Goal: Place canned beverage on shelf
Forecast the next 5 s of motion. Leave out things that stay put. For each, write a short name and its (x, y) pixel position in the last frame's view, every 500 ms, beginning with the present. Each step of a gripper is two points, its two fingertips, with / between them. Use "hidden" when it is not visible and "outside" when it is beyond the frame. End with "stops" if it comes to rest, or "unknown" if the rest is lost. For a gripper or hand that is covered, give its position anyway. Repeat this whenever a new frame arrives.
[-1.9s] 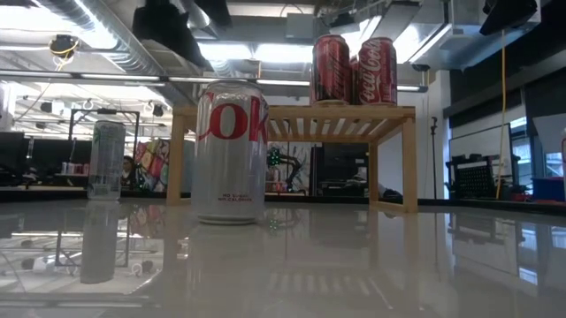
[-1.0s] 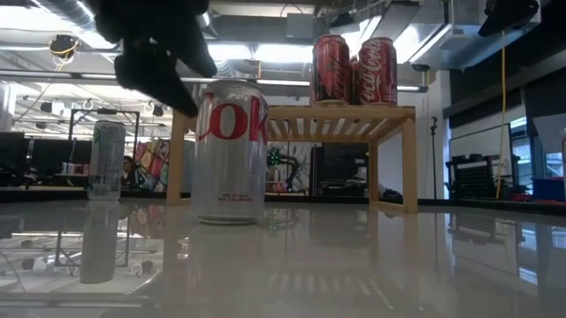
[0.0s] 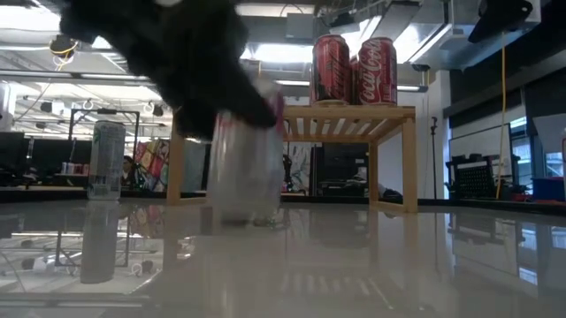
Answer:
silver Diet Coke can: (247, 152) (286, 14) (271, 11) (268, 44) (276, 64) (281, 71) (287, 77) (290, 81) stops
robot's left gripper: (261, 149)/(275, 125) (295, 27)/outside (276, 14)/outside (275, 48)/(277, 29) (285, 64)/(284, 49) (293, 79)/(291, 63) (298, 85)/(295, 69) (300, 88)/(299, 73) (303, 86)/(302, 69) (301, 38)/(306, 19) outside
robot's right gripper: outside/(472, 40) outside/(463, 8) outside outside/(454, 4) outside/(453, 6) outside/(446, 14) outside/(445, 15) outside/(445, 15) outside/(445, 14) outside/(447, 14) (526, 1)/(509, 42)

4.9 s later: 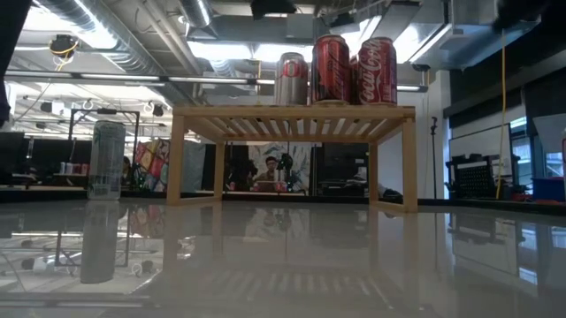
silver Diet Coke can: (564, 166) (564, 166) (564, 166) (564, 166) (563, 154) (491, 119) (362, 94) (322, 129) (310, 149) (297, 153) (297, 153)
robot's left gripper: (296, 8)/outside outside outside outside outside outside outside outside outside outside outside
robot's right gripper: outside/(493, 31) (564, 43)/(549, 74) outside outside outside (517, 82)/(499, 97) (377, 61)/(369, 76) (333, 104)/(335, 115) (324, 111)/(327, 123) (308, 55)/(311, 91) outside

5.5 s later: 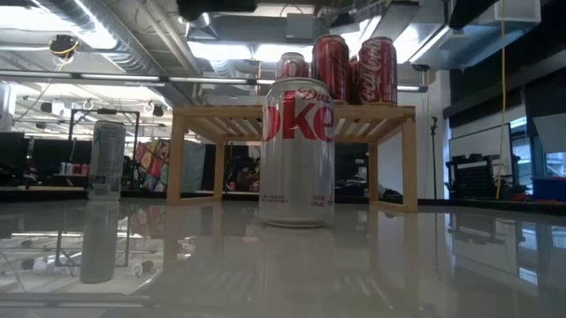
silver Diet Coke can: (297, 153) (295, 154) (292, 154) (289, 153) (289, 153) (290, 153) (290, 153) (290, 153) (294, 152) (300, 149) (304, 61)
robot's left gripper: (256, 7)/outside (296, 87)/(296, 42) (311, 100)/(315, 60) (275, 62)/(276, 9) (235, 138)/(216, 111) (257, 149)/(229, 114) (244, 118)/(199, 61) (286, 74)/(273, 23) (297, 124)/(283, 87) (305, 146)/(306, 118) (315, 32)/outside
robot's right gripper: outside/(455, 27) outside/(461, 25) outside/(471, 22) outside/(456, 21) (352, 70)/(369, 96) (319, 113)/(343, 128) (359, 114)/(370, 121) (379, 79)/(384, 96) (389, 69)/(393, 92) (392, 67)/(395, 92) outside/(426, 15)

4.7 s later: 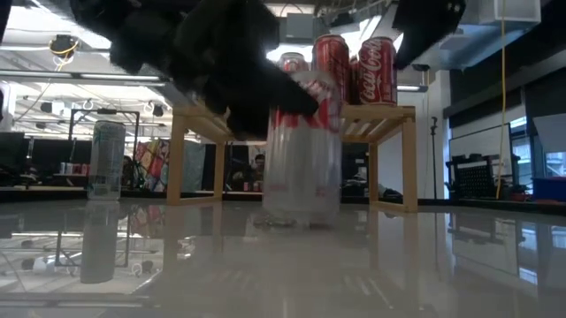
silver Diet Coke can: (302, 148) (304, 3) (284, 56) (286, 63) (288, 70) stops
robot's left gripper: (313, 134)/(315, 108) outside (282, 50)/(298, 33) (289, 65)/(306, 50) (287, 69)/(303, 55) (286, 68)/(306, 50) (278, 34)/(296, 10) (202, 40)/(227, 26) (120, 80)/(151, 85) (107, 104)/(134, 112) (105, 117)/(129, 128)
robot's right gripper: (395, 36)/(397, 70) outside/(438, 4) outside outside stops

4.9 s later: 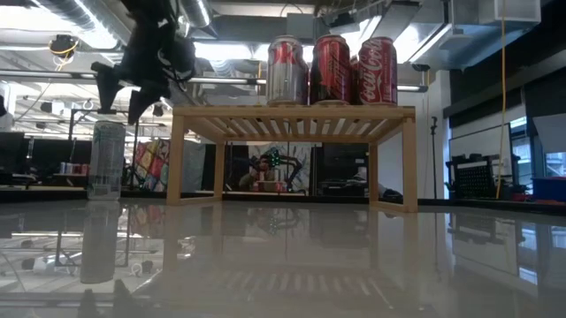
tall white Celsius can: (106, 161) (106, 161) (116, 155) (108, 124) (73, 55) (69, 42) (59, 82) (83, 92) (100, 87) (117, 97) (117, 100)
robot's left gripper: (106, 115)/(131, 125) (99, 128)/(120, 140) (99, 135)/(114, 142) (111, 105)/(131, 101) (55, 30)/(80, 12) (42, 15)/outside (45, 55)/(50, 17) (47, 49)/(52, 14) (68, 52)/(79, 17) (108, 66)/(122, 38) (168, 72)/(186, 56)
robot's right gripper: outside outside outside outside outside outside (233, 30)/(260, 76) (163, 66)/(203, 102) (161, 122)/(168, 125) (160, 151)/(161, 151) (162, 155)/(163, 155)

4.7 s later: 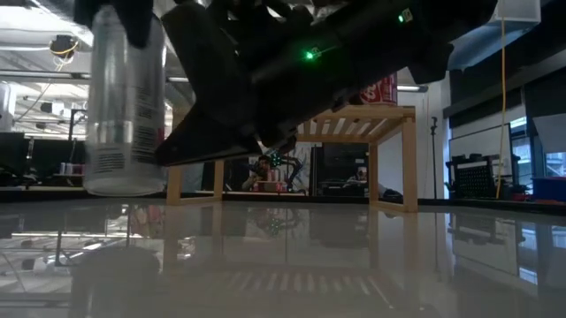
tall white Celsius can: (126, 101) (112, 100) (108, 107) (116, 120) (112, 121) (105, 120) (105, 119) (103, 117) stops
robot's left gripper: (132, 73)/(148, 51) (135, 74)/(150, 57) (115, 78)/(126, 58) (122, 85)/(133, 65) (118, 86)/(132, 57) (99, 36)/(98, 1) (120, 115)/(125, 103) (106, 122)/(104, 95) (73, 109)/(58, 63) (73, 104)/(56, 52) (69, 38)/outside
robot's right gripper: (163, 153)/(164, 153) (162, 153)/(162, 153) (166, 119)/(167, 119) (169, 124)/(170, 125) (169, 125)/(170, 125) (150, 96)/(151, 96) (133, 54)/(134, 55) (145, 82)/(145, 82) (163, 113)/(164, 114) (166, 116)/(167, 116) (216, 64)/(217, 65)

